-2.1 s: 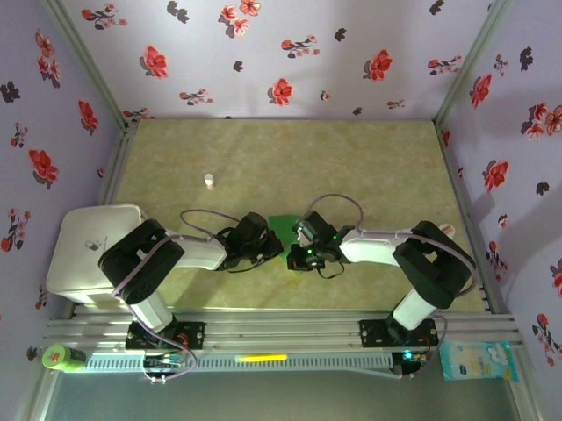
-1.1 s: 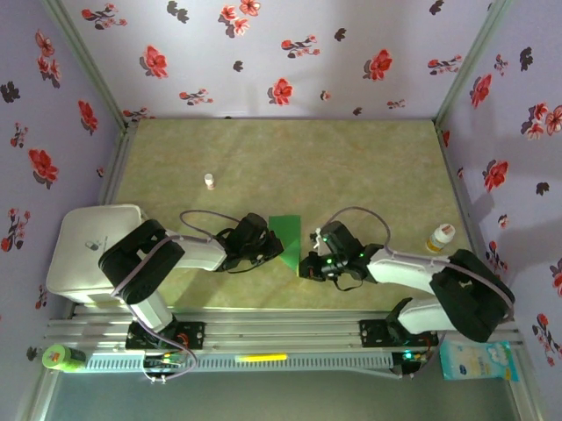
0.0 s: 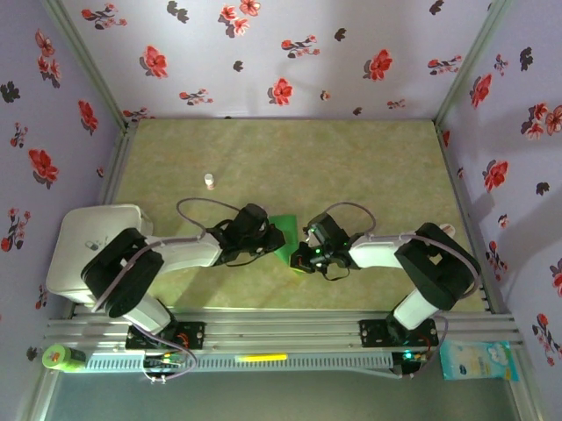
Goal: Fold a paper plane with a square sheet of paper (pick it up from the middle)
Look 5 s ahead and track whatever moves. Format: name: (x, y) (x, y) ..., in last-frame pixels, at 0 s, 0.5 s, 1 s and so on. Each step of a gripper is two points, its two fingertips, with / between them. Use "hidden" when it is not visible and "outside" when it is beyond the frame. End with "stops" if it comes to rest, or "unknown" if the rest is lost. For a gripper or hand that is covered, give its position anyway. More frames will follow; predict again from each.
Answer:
robot's left gripper: (282, 241)/(284, 240) (286, 252)/(286, 252) (284, 254)/(284, 254) (283, 252)/(283, 252) (282, 251)/(282, 251) (269, 240)/(269, 240) (259, 235)/(259, 235) (277, 241)/(277, 241) stops
robot's right gripper: (291, 265)/(291, 265) (291, 265)/(291, 265) (291, 265)/(291, 265) (289, 257)/(289, 257) (291, 262)/(291, 262) (291, 262)/(291, 262) (291, 262)/(292, 262) (292, 262)/(292, 262) (290, 257)/(290, 257) (283, 254)/(283, 254) (287, 258)/(287, 258)

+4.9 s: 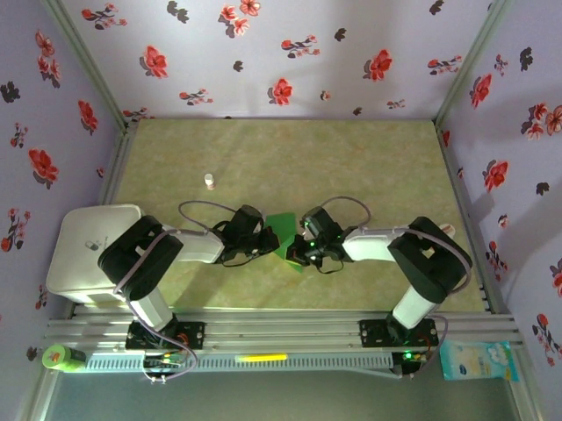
robot's left gripper: (278, 244)/(278, 244) (278, 244)/(278, 244) (278, 244)/(278, 244) (275, 245)/(275, 245) (276, 244)/(276, 244) (276, 238)/(280, 237) (286, 248)/(286, 248) (276, 247)/(276, 247) (260, 239)/(260, 239) (252, 221)/(257, 219) (243, 243)/(250, 238)
robot's right gripper: (287, 258)/(287, 258) (281, 258)/(281, 258) (285, 260)/(285, 260) (303, 272)/(303, 272) (297, 258)/(297, 258) (302, 265)/(302, 265) (300, 265)/(300, 265) (300, 264)/(300, 265) (302, 264)/(302, 264) (303, 231)/(310, 233) (292, 239)/(301, 239)

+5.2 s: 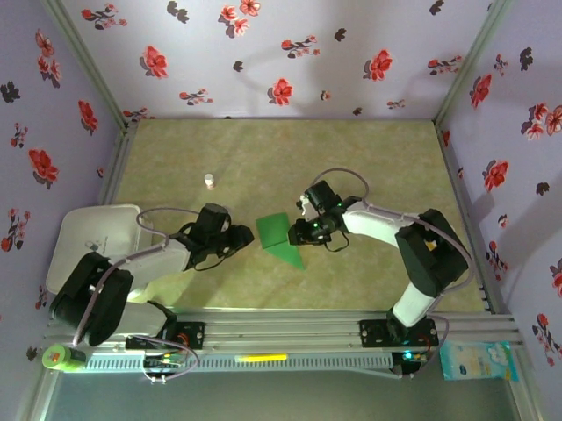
robot's left gripper: (245, 241)/(252, 237) (252, 235)/(259, 230) (251, 235)/(260, 230) (256, 232)/(265, 225) (264, 228)/(270, 222) (269, 220)/(269, 220) stops
robot's right gripper: (292, 242)/(300, 242) (293, 241)/(295, 241) (295, 241)/(295, 241) (295, 236)/(295, 237) (296, 235)/(296, 235) (302, 233)/(308, 235) (299, 251)/(307, 246) (287, 257)/(296, 249) (286, 253)/(293, 247) stops

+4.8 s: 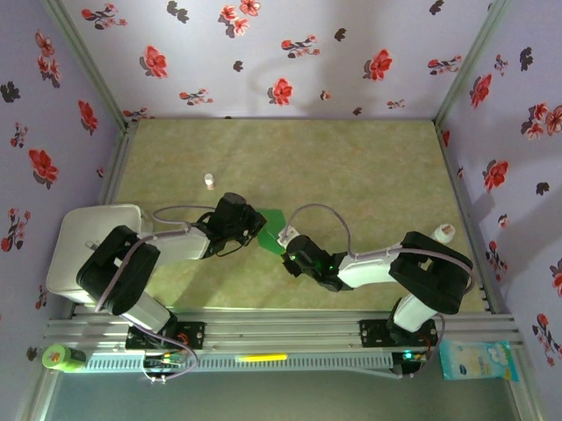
robot's left gripper: (265, 221)/(265, 221) (265, 221)/(265, 221) (265, 221)/(265, 221) (253, 219)/(259, 212) (250, 220)/(256, 212) (250, 219)/(254, 214) (257, 219)/(259, 217) (261, 224)/(262, 223) (265, 225)/(266, 224) (270, 227)/(271, 226) (271, 228)/(271, 227)
robot's right gripper: (287, 251)/(290, 248) (286, 251)/(290, 248) (286, 250)/(288, 248) (287, 248)/(287, 248) (282, 249)/(282, 249) (276, 251)/(277, 251) stops

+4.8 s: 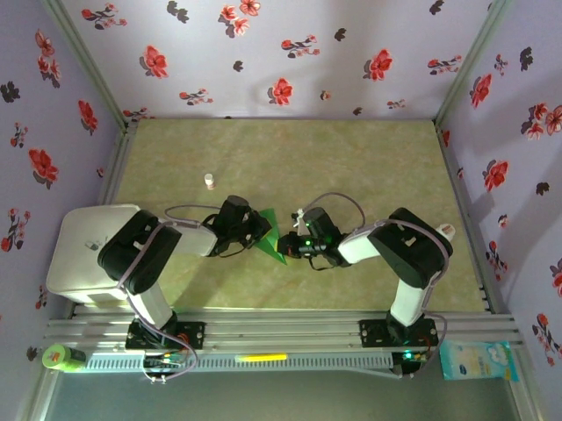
robot's right gripper: (277, 247)/(277, 247) (277, 247)/(277, 247) (277, 247)/(277, 247) (277, 247)/(278, 247) (279, 250)/(280, 250) (280, 252)/(281, 253) (280, 255)/(281, 255) (282, 258)/(283, 259) (284, 262)/(285, 262) stops

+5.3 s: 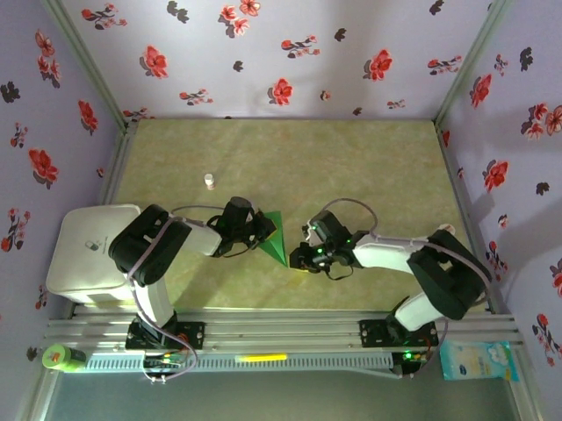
robot's right gripper: (290, 265)/(295, 267) (275, 252)/(275, 252) (279, 260)/(279, 260) (286, 267)/(286, 267) (287, 262)/(287, 262) (273, 245)/(273, 245) (277, 250)/(277, 250) (282, 253)/(282, 253) stops

